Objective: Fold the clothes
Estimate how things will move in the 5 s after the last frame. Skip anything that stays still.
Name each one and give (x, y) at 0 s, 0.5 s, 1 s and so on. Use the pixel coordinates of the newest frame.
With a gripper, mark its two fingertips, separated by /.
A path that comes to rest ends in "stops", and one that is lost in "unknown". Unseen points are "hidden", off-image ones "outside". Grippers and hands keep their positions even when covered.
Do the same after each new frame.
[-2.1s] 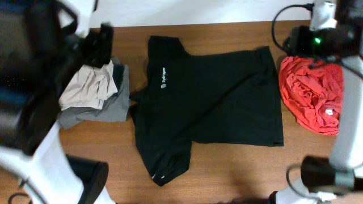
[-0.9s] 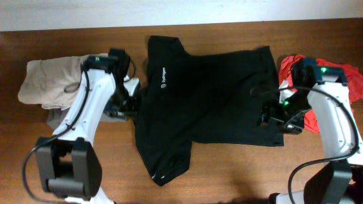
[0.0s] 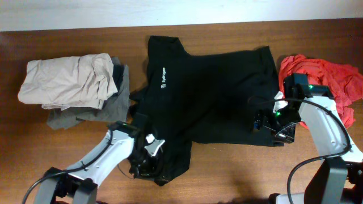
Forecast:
robot's left gripper: (154, 179)/(169, 180) (151, 184)/(168, 184) (159, 181)/(159, 181) (162, 161)/(162, 161) (157, 138)/(157, 138) (147, 121)/(147, 121) (139, 122)/(156, 122) (155, 129)/(162, 130) (157, 140)/(166, 145) (160, 140)/(169, 145) (164, 144)/(165, 145)

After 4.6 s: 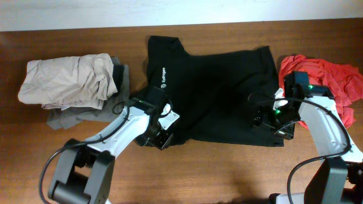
robot's left gripper: (161, 142)/(168, 147) (166, 139)/(167, 140) (162, 132)/(172, 139) (163, 142)/(171, 147) (170, 150)/(170, 150) (173, 120)/(173, 120) (177, 119)/(177, 119) (177, 112)/(189, 123) (169, 120)/(177, 128) (162, 120)/(168, 127) (164, 124)/(169, 130)

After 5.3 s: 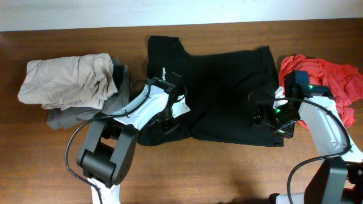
robot's left gripper: (166, 130)/(166, 130) (168, 115)/(168, 115) (162, 100)/(169, 109) (148, 99)/(158, 108) (156, 108)/(164, 116) (159, 110)/(159, 110) (156, 98)/(163, 106) (133, 76)/(146, 86) (89, 74)/(113, 84) (123, 130)/(142, 133) (131, 151)/(151, 147)
robot's right gripper: (251, 124)/(271, 133) (251, 124)/(271, 133) (251, 124)/(271, 133) (251, 124)/(271, 133) (251, 124)/(271, 133) (251, 124)/(271, 133) (251, 124)/(271, 133) (251, 124)/(271, 132) (261, 112)/(290, 117) (269, 120)/(294, 135) (263, 123)/(284, 141)

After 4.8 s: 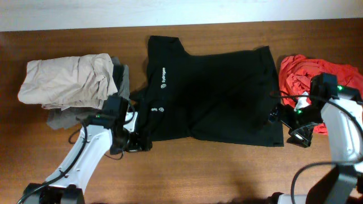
robot's left gripper: (128, 149)/(151, 146) (132, 144)/(149, 139) (140, 141)/(147, 139) (144, 141)/(144, 141) (144, 141)/(144, 141) (144, 141)/(144, 141) (143, 143)/(143, 143) (136, 136)/(136, 136) (130, 121)/(130, 121) (135, 111)/(135, 111) (139, 108)/(139, 108)
robot's right gripper: (264, 123)/(286, 140) (262, 123)/(284, 140) (262, 124)/(284, 141) (264, 124)/(283, 140) (267, 134)/(278, 144) (266, 140)/(275, 149) (271, 143)/(271, 143) (277, 145)/(277, 145) (284, 130)/(284, 130) (279, 117)/(279, 117) (277, 104)/(277, 104)

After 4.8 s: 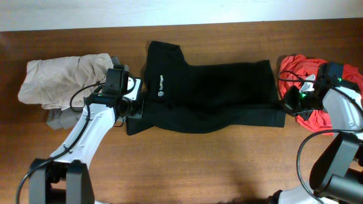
robot's left gripper: (138, 109)/(138, 109) (139, 107)/(140, 107) (127, 87)/(140, 88) (134, 59)/(148, 62) (148, 47)/(161, 50) (148, 48)/(159, 50) (156, 50)/(156, 50) (150, 42)/(150, 42) (157, 74)/(157, 74) (157, 93)/(161, 93) (152, 61)/(168, 64)
robot's right gripper: (279, 107)/(279, 107) (273, 97)/(274, 98) (269, 90)/(282, 102) (285, 56)/(302, 67) (268, 48)/(288, 56) (263, 60)/(280, 68) (263, 67)/(278, 74) (263, 69)/(276, 75) stops

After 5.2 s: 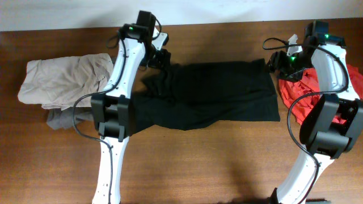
robot's left gripper: (156, 65)/(171, 68) (172, 69)/(175, 70) (173, 74)/(175, 74) (181, 86)/(187, 88) (176, 79)/(183, 82) (178, 91)/(185, 93) (178, 91)/(185, 93) (178, 91)/(184, 93) (178, 91)/(184, 93) (180, 83)/(187, 86) (181, 81)/(188, 84)
robot's right gripper: (263, 70)/(276, 76) (263, 70)/(276, 76) (263, 70)/(276, 76) (263, 70)/(276, 76) (262, 58)/(277, 64) (257, 58)/(271, 63) (254, 63)/(256, 64) (268, 60)/(268, 60) (269, 72)/(269, 72) (272, 82)/(273, 83) (274, 88)/(276, 88)

